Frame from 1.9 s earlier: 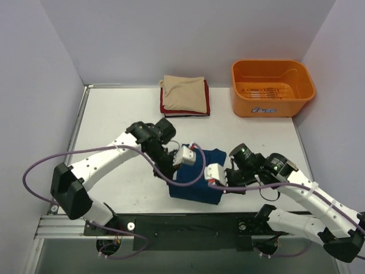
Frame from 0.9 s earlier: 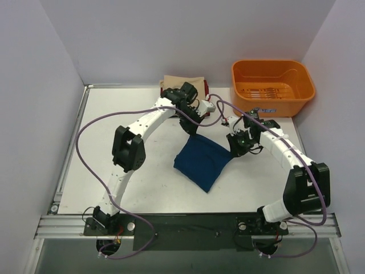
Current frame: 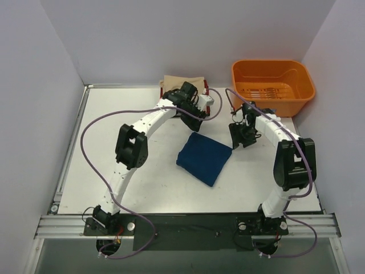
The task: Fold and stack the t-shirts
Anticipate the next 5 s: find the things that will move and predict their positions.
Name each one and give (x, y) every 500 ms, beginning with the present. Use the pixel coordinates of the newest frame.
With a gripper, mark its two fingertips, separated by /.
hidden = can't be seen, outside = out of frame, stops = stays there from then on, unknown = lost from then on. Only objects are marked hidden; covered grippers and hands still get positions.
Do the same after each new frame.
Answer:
folded blue t-shirt: (204, 158) (204, 158) (204, 154) (204, 152) (204, 152) (202, 150) (199, 146) (190, 125) (189, 93) (188, 88) (186, 91)
robot's left gripper: (193, 124)/(198, 130) (194, 153)/(194, 153) (178, 169)/(178, 169) (185, 145)/(190, 148) (182, 149)/(193, 149) (190, 151)/(193, 151) (187, 148)/(187, 148) (178, 126)/(178, 126) (178, 84)/(178, 84) (174, 94)/(174, 94) (161, 86)/(168, 86)
robot's right gripper: (234, 148)/(243, 147) (212, 147)/(213, 147) (217, 151)/(218, 151) (217, 131)/(231, 135) (215, 154)/(228, 162) (212, 149)/(216, 153) (209, 142)/(211, 144) (202, 121)/(204, 121) (198, 82)/(200, 83) (194, 88)/(197, 89) (207, 82)/(216, 85)

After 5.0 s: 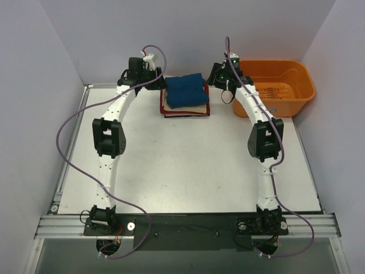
folded blue t-shirt: (186, 91) (186, 93) (185, 94) (185, 94) (186, 93) (183, 96) stops
robot's left gripper: (161, 86)/(168, 86) (167, 112)/(173, 112) (165, 106)/(167, 105) (175, 110)/(183, 111) (174, 106)/(174, 106) (166, 103)/(166, 103) (161, 108)/(169, 109) (161, 87)/(161, 87) (170, 93)/(170, 93) (159, 79)/(160, 79) (115, 114)/(131, 118)
robot's right gripper: (207, 82)/(216, 85) (202, 98)/(211, 101) (204, 106)/(207, 107) (204, 106)/(206, 107) (203, 104)/(205, 104) (198, 111)/(199, 112) (199, 115)/(205, 117) (199, 77)/(200, 78) (195, 90)/(196, 91) (202, 74)/(203, 75) (228, 134)/(245, 133)

